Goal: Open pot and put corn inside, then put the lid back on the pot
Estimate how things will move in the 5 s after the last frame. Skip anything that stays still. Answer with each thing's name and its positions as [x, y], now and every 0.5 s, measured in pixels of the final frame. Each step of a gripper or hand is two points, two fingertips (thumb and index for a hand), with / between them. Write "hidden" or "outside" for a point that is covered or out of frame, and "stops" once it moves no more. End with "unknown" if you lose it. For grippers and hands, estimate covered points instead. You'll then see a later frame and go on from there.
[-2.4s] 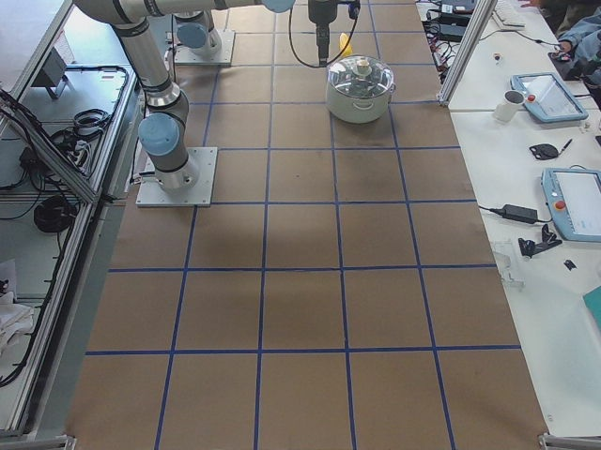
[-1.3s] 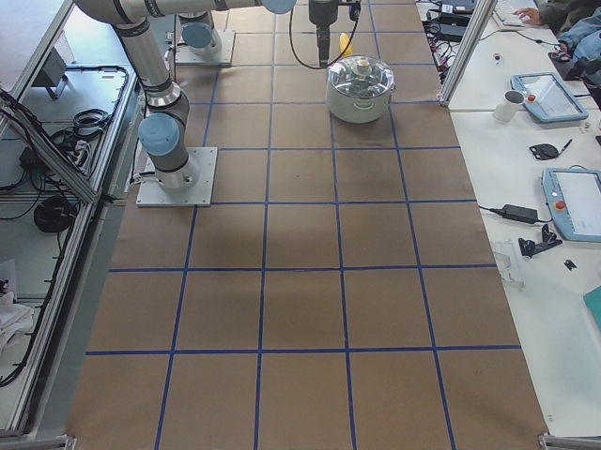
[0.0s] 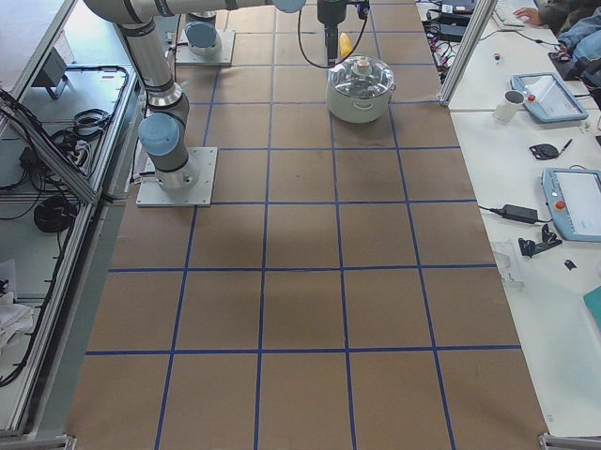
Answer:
glass pot lid: [361, 76] [361, 76] [361, 76] [361, 76] [361, 76] [361, 76] [361, 74] [362, 71] [347, 70] [332, 69] [328, 70]
yellow corn cob: [346, 45] [346, 45] [346, 45] [346, 45] hidden hidden hidden hidden hidden [362, 28] [362, 47]
robot's left gripper: [353, 11]/[335, 16] [355, 31]/[336, 33] [354, 42]/[335, 43] [352, 46]/[334, 46] [350, 50]/[334, 50] [348, 46]/[340, 46] [352, 31]/[343, 32] [350, 25]/[343, 26] [351, 25]/[343, 27] [362, 29]/[355, 32] [366, 52]/[359, 55]
robot's right gripper: [330, 52]/[332, 69] [346, 44]/[347, 61] [360, 47]/[358, 64] [365, 56]/[363, 72] [366, 60]/[365, 75] [366, 64]/[365, 75] [366, 66]/[365, 75] [366, 61]/[366, 70] [362, 47]/[362, 56] [341, 53]/[342, 63] [329, 56]/[330, 66]

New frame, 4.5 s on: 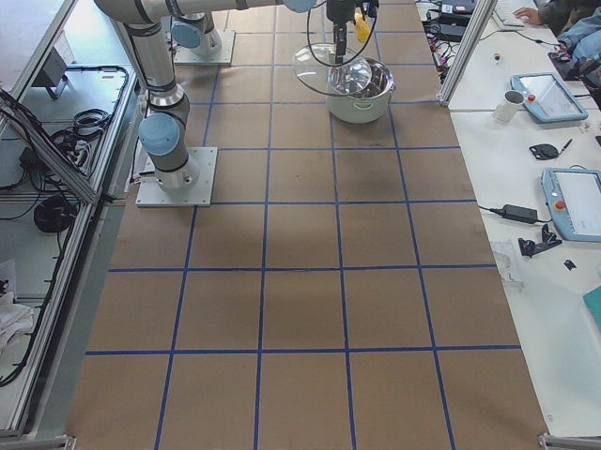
glass pot lid: [332, 69] [328, 70] [325, 71] [323, 72] [324, 71] [331, 69] [342, 66] [353, 63] [357, 66] [359, 69] [360, 72]
yellow corn cob: [362, 28] [362, 47] [362, 66] [362, 80] [362, 85] [360, 88] [358, 89] stops
robot's left gripper: [362, 29]/[355, 32] [366, 52]/[359, 55] [366, 70]/[358, 73] [366, 77]/[359, 80] [373, 68]/[354, 76] [373, 52]/[351, 63] [367, 18]/[350, 30] outside/[343, 7] outside outside/[324, 2] [318, 0]/[320, 11]
robot's right gripper: [340, 53]/[341, 63] [329, 56]/[330, 66] [329, 56]/[330, 66] [329, 56]/[330, 66] [329, 56]/[330, 66] [331, 54]/[332, 64] [344, 50]/[345, 60] [357, 49]/[357, 59] [358, 57]/[358, 66] [364, 58]/[364, 67] [365, 61]/[365, 70]

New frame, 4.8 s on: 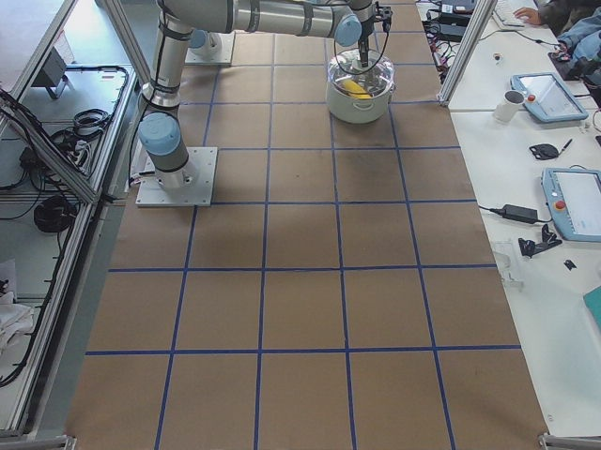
robot's right gripper: [365, 59]/[365, 68] [365, 62]/[365, 71] [364, 65]/[365, 74] [364, 65]/[365, 74] [367, 65]/[367, 74] [368, 65]/[368, 74] [368, 66]/[368, 75] [368, 60]/[368, 74] [359, 44]/[358, 63] [323, 42]/[321, 61] [319, 43]/[317, 61]

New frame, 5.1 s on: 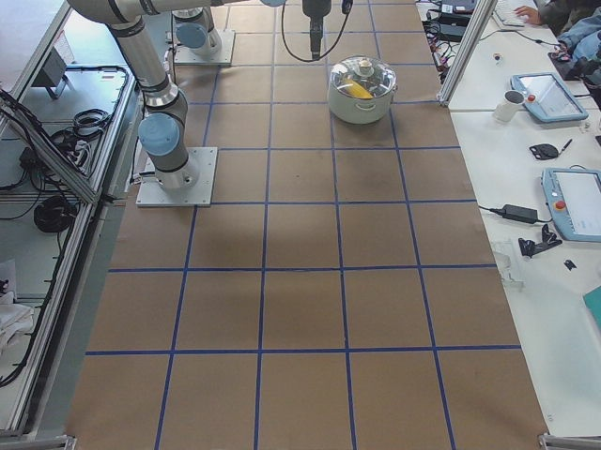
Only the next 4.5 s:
human hand: [522, 20]/[514, 11] [523, 20]/[514, 11] [526, 21]/[520, 18] [529, 23]/[527, 26] [532, 25]/[533, 34] [531, 24]/[533, 33] [530, 22]/[529, 28] [524, 22]/[516, 13] stops

